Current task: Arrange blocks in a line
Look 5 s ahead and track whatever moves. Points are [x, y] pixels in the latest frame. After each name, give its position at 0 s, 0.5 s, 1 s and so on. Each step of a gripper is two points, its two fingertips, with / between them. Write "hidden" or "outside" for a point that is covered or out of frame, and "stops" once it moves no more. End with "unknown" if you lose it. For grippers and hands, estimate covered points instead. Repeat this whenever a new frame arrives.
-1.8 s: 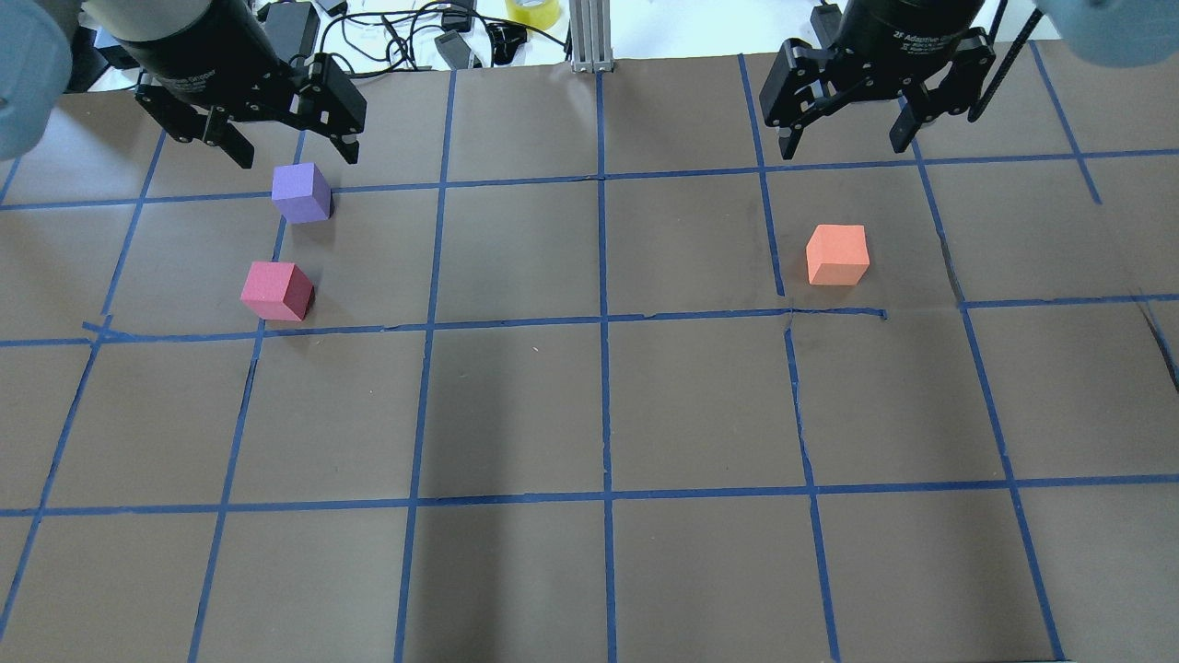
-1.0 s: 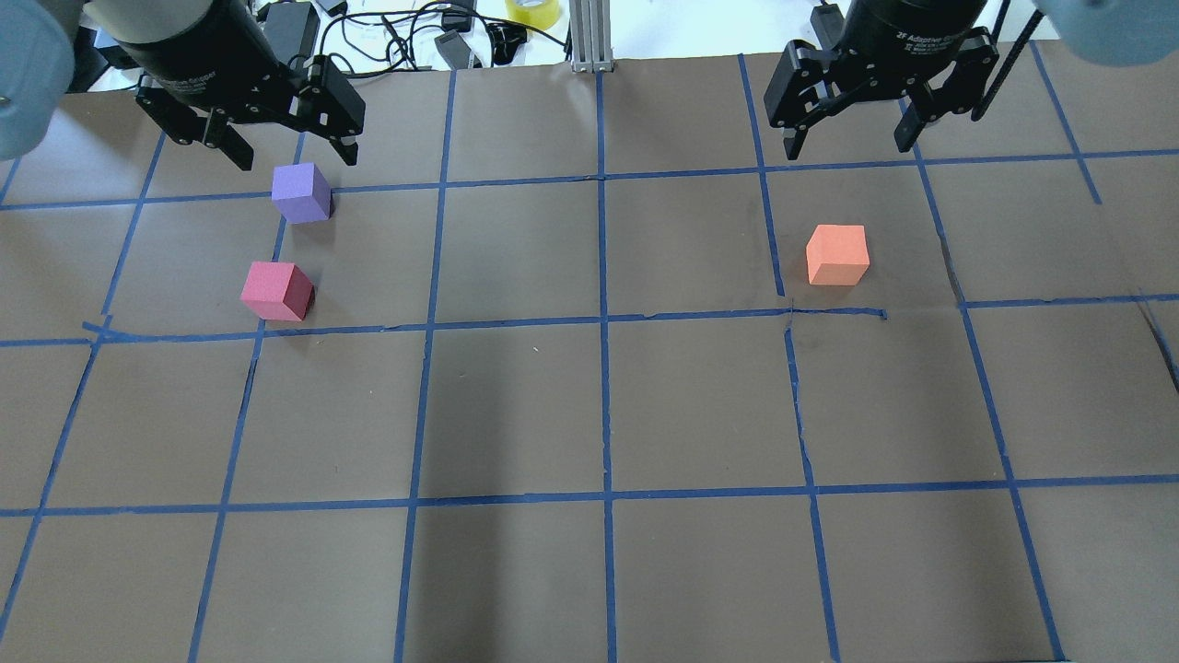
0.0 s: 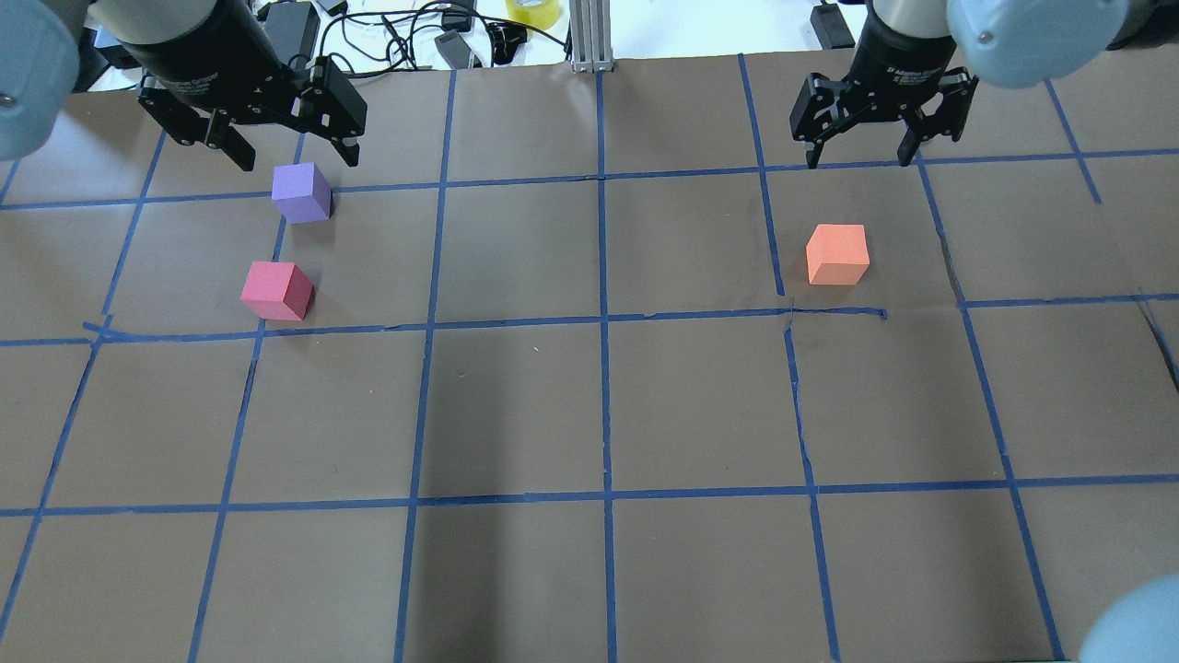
orange block: [836, 254] [836, 254] [836, 254] [836, 254] [835, 254] [819, 232] [739, 211] [626, 220] [572, 244] [571, 256] [575, 266]
robot's right gripper: [815, 164]/[898, 162] [819, 210]/[890, 210] [817, 237]/[881, 237] [813, 248]/[874, 249] [819, 252]/[863, 252] [818, 236]/[857, 236] [728, 199]/[765, 195] [601, 219]/[637, 216] [554, 243]/[590, 241] [557, 256]/[593, 253] [560, 266]/[597, 263]

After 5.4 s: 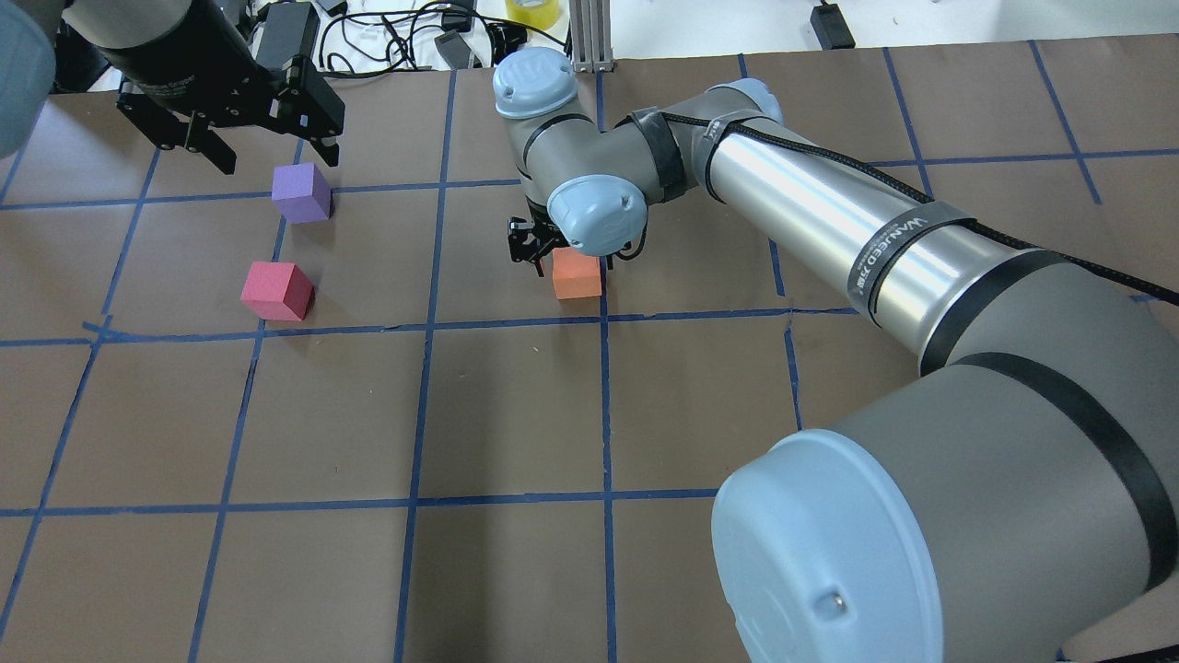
orange block: [577, 269] [577, 269] [577, 269] [577, 269] [577, 269] [577, 269] [577, 269] [577, 268] [576, 257] [560, 243] [468, 211]
robot's left gripper: [239, 167]/[333, 158] [239, 167]/[333, 158] [270, 162]/[362, 147] [382, 165]/[464, 147] [479, 190]/[551, 178] [520, 213]/[586, 200] [541, 233]/[603, 219] [551, 258]/[612, 245] [561, 262]/[601, 253] [548, 233]/[585, 227] [454, 203]/[493, 202]
robot's right gripper: [548, 266]/[611, 260] [566, 223]/[636, 218] [680, 164]/[769, 156] [791, 147]/[898, 144] [804, 129]/[911, 127] [804, 119]/[911, 116] [806, 121]/[913, 119] [803, 123]/[909, 121] stops

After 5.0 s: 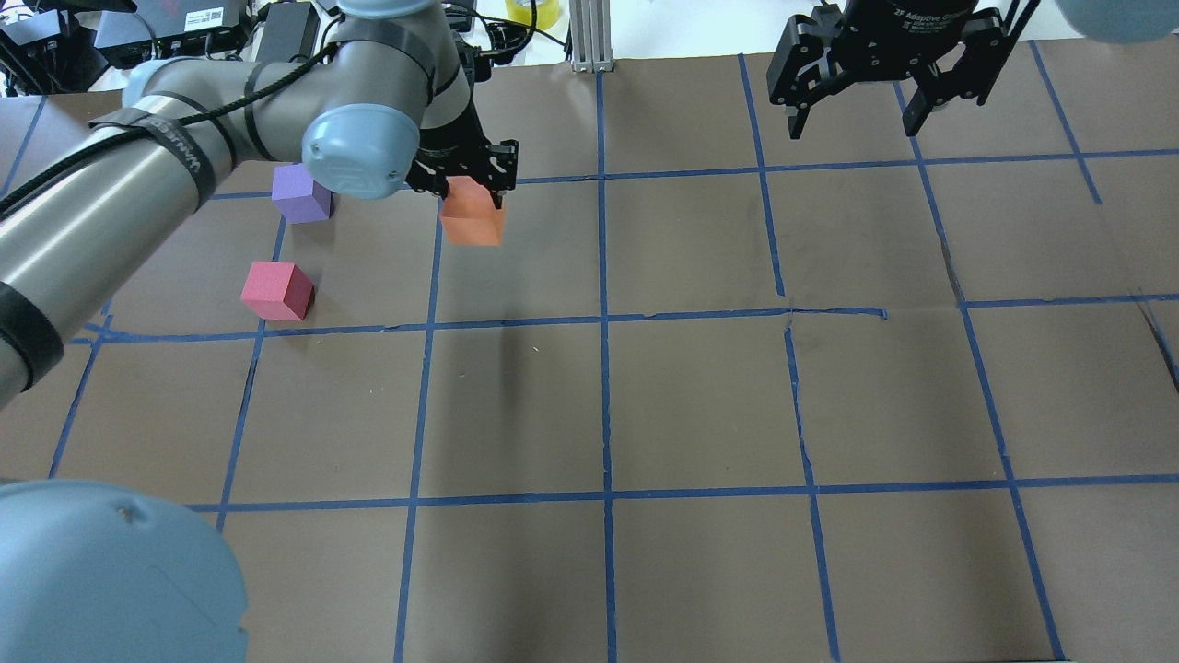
orange block: [473, 212] [390, 204] [328, 203] [307, 211] [288, 215] [262, 213] [260, 207] [273, 212] [287, 219] [289, 226] [287, 232]
robot's left gripper: [459, 205]/[499, 203] [374, 192]/[410, 197] [320, 188]/[353, 198] [304, 194]/[331, 210] [289, 198]/[307, 220] [267, 197]/[276, 223] [268, 189]/[270, 217] [280, 198]/[278, 227] [297, 204]/[292, 233] [298, 212]/[293, 240] [296, 217]/[291, 244]

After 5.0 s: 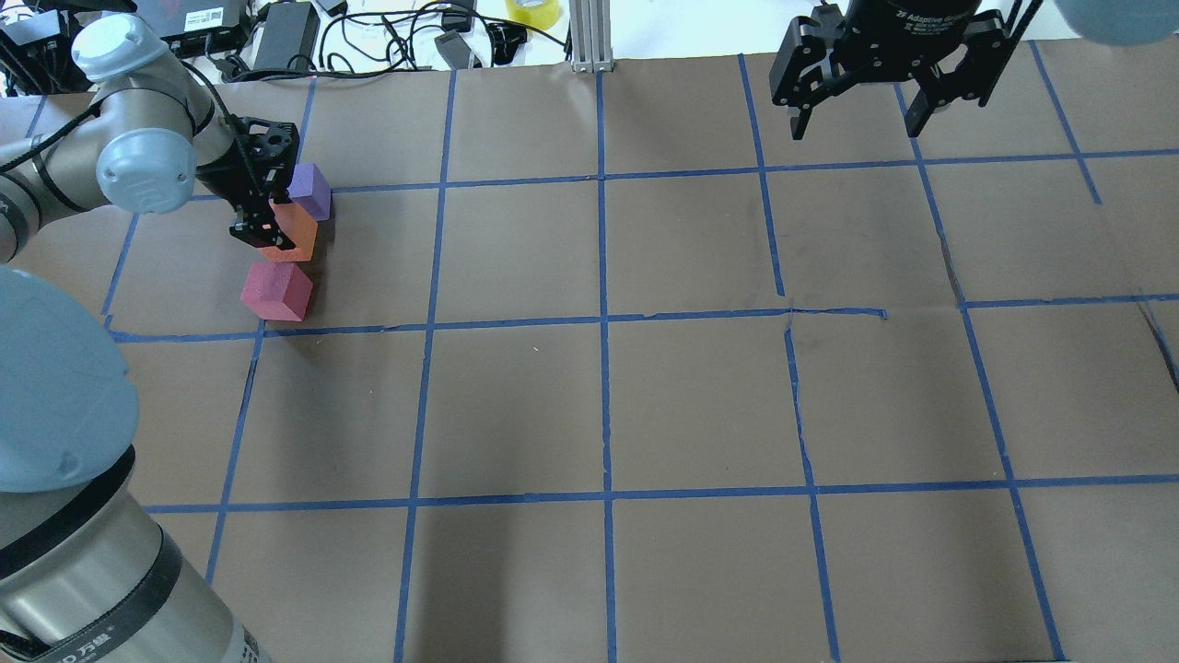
robot's left gripper: [296, 217]/[291, 244] [297, 223]/[295, 250] [295, 222]/[294, 252] [294, 217]/[292, 258] [293, 201]/[292, 251] [306, 180]/[310, 233] [373, 165]/[395, 218] [401, 168]/[448, 212] [375, 183]/[441, 213] [322, 187]/[405, 207] [265, 188]/[356, 202]

